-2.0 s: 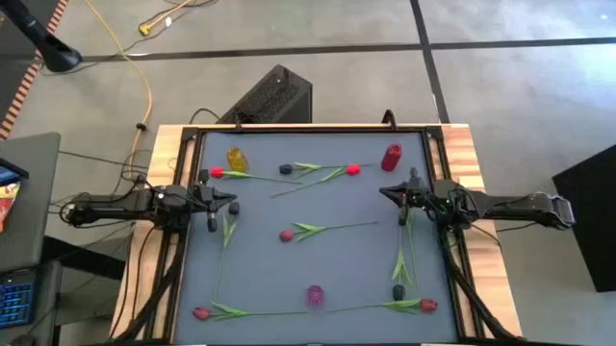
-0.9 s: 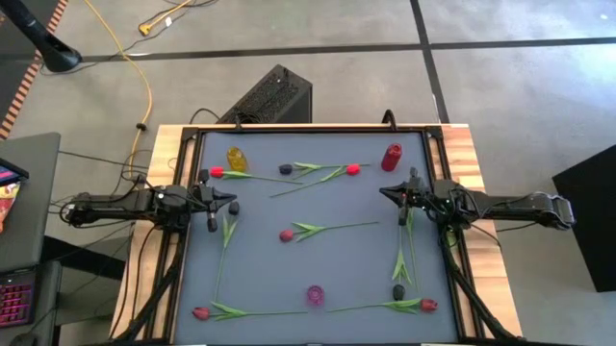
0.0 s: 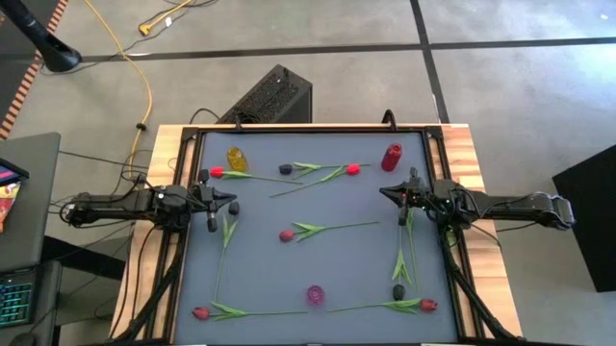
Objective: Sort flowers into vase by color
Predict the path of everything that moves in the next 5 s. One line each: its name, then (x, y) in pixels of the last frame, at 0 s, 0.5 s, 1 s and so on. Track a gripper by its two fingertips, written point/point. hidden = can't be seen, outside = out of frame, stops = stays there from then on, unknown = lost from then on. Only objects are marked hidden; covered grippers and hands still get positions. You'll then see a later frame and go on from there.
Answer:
robot's left gripper: (236, 198)/(236, 198) (236, 198)/(236, 198) (237, 201)/(237, 201) (236, 184)/(236, 184) (243, 190)/(243, 190) (259, 191)/(259, 191) (245, 209)/(249, 214) (224, 230)/(229, 235) (220, 233)/(230, 244) (220, 243)/(230, 252) (225, 249)/(229, 252)
robot's right gripper: (380, 191)/(381, 189) (380, 191)/(381, 189) (380, 191)/(381, 189) (380, 191)/(381, 189) (381, 185)/(381, 183) (381, 180)/(381, 177) (367, 185)/(368, 176) (353, 193)/(355, 180) stops

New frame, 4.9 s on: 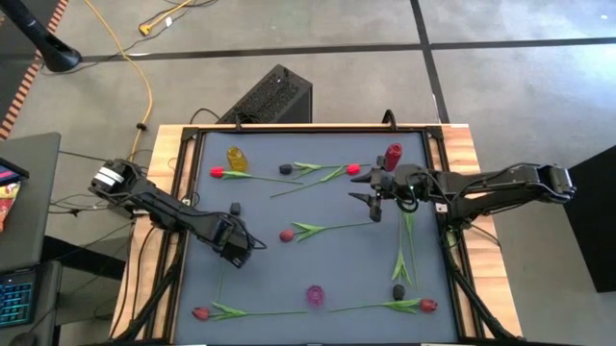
black tulip: (227, 247) (245, 224) (245, 189) (232, 145) (224, 109) (226, 108) (228, 120) (230, 125) (237, 130) (238, 120) (242, 122)
robot's left gripper: (223, 247)/(230, 253) (240, 237)/(240, 237) (256, 181)/(256, 181) (239, 134)/(239, 134) (226, 113)/(226, 113) (226, 110)/(226, 110) (229, 125)/(229, 125) (230, 130)/(230, 130) (233, 135)/(237, 137) (230, 149)/(239, 155) (238, 168)/(244, 175)

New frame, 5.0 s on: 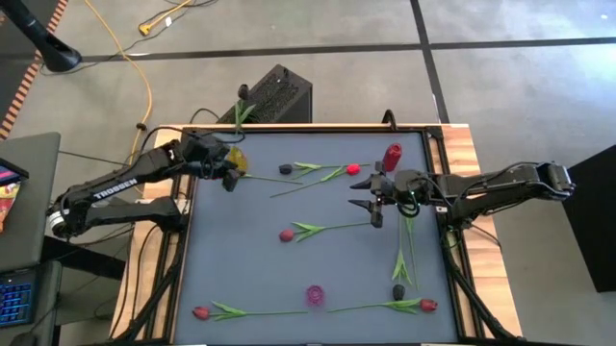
black tulip: (319, 168) (319, 168) (319, 168) (319, 168) (319, 169) (315, 154) (310, 136) (305, 159) (299, 183) stops
robot's left gripper: (238, 168)/(244, 175) (250, 188)/(253, 198) (261, 193)/(264, 205) (265, 200)/(268, 211) (268, 199)/(270, 211) (268, 199)/(270, 211) (281, 192)/(283, 205) (281, 171)/(285, 182) (304, 183)/(305, 197) stops
robot's right gripper: (349, 201)/(351, 188) (345, 199)/(347, 186) (326, 179)/(330, 167) (328, 169)/(331, 159) (328, 175)/(331, 167) (327, 162)/(328, 161) (324, 147)/(324, 147) (312, 180)/(312, 180) (308, 192)/(308, 192) stops

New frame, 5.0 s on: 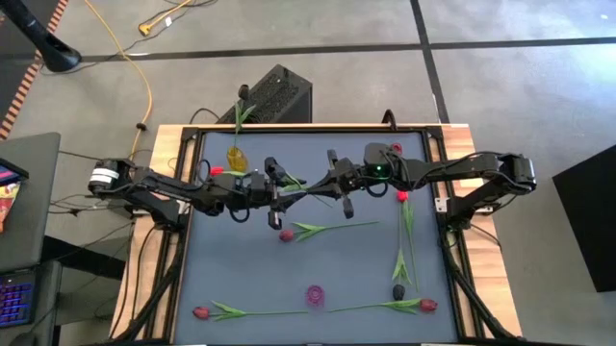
black tulip: (299, 185) (299, 185) (295, 183) (270, 165) (237, 148) (222, 134) (221, 130) (227, 129) (232, 129) (237, 129) (237, 129)
robot's left gripper: (306, 183)/(307, 192) (306, 189)/(306, 189) (306, 189)/(306, 189) (280, 171)/(280, 171) (235, 145)/(235, 145) (222, 133)/(222, 133) (221, 130)/(221, 130) (225, 131)/(225, 131) (230, 133)/(230, 133) (229, 140)/(237, 145) (244, 159)/(249, 166)
robot's right gripper: (308, 191)/(308, 191) (308, 194)/(308, 192) (309, 195)/(307, 185) (313, 191)/(310, 176) (313, 192)/(311, 177) (313, 193)/(311, 178) (314, 193)/(311, 178) (314, 194)/(312, 179) (315, 195)/(313, 181) (316, 197)/(314, 183) (316, 202)/(314, 188)

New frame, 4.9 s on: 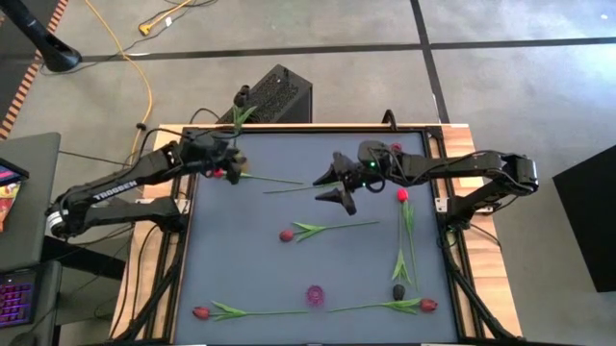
black tulip: (400, 256) (400, 256) (400, 256) (400, 256) (400, 256) (400, 256) (400, 256) (401, 257) (401, 258) (372, 262) (335, 245)
robot's left gripper: (240, 154)/(246, 160) (251, 178)/(255, 186) (253, 201)/(255, 210) (263, 226)/(263, 237) (278, 251)/(276, 262) (285, 251)/(283, 263) (288, 245)/(287, 256) (289, 242)/(288, 253) (289, 242)/(288, 253) (289, 242)/(288, 253) (302, 243)/(299, 256)
robot's right gripper: (316, 199)/(314, 185) (317, 221)/(313, 207) (324, 251)/(320, 236) (324, 251)/(320, 235) (347, 272)/(343, 256) (396, 256)/(389, 241) (412, 244)/(398, 236) (408, 242)/(394, 237) (395, 245)/(391, 244) (368, 249)/(368, 249) (333, 242)/(333, 242)

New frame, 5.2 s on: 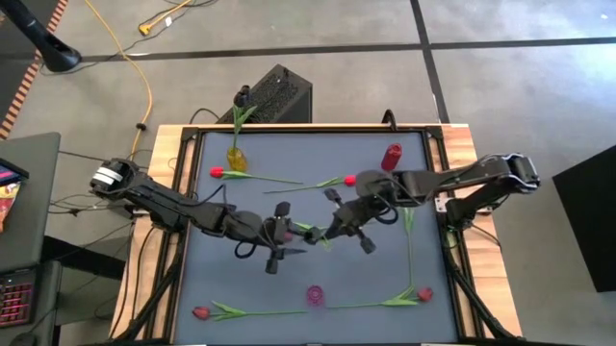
black tulip: (321, 238) (308, 229) (308, 228) (307, 226) (294, 209) (260, 166) (231, 128) (205, 119) (207, 119) stops
robot's left gripper: (309, 236)/(307, 249) (312, 228)/(312, 241) (313, 228)/(313, 238) (311, 231)/(311, 231) (306, 221)/(306, 221) (268, 169)/(268, 169) (235, 137)/(235, 137) (217, 128)/(217, 128) stops
robot's right gripper: (322, 239)/(321, 239) (305, 230)/(305, 229) (305, 229)/(304, 229) (305, 229)/(303, 226) (309, 222)/(306, 213) (323, 216)/(321, 207) (341, 212)/(339, 206) (357, 209)/(355, 202) stops

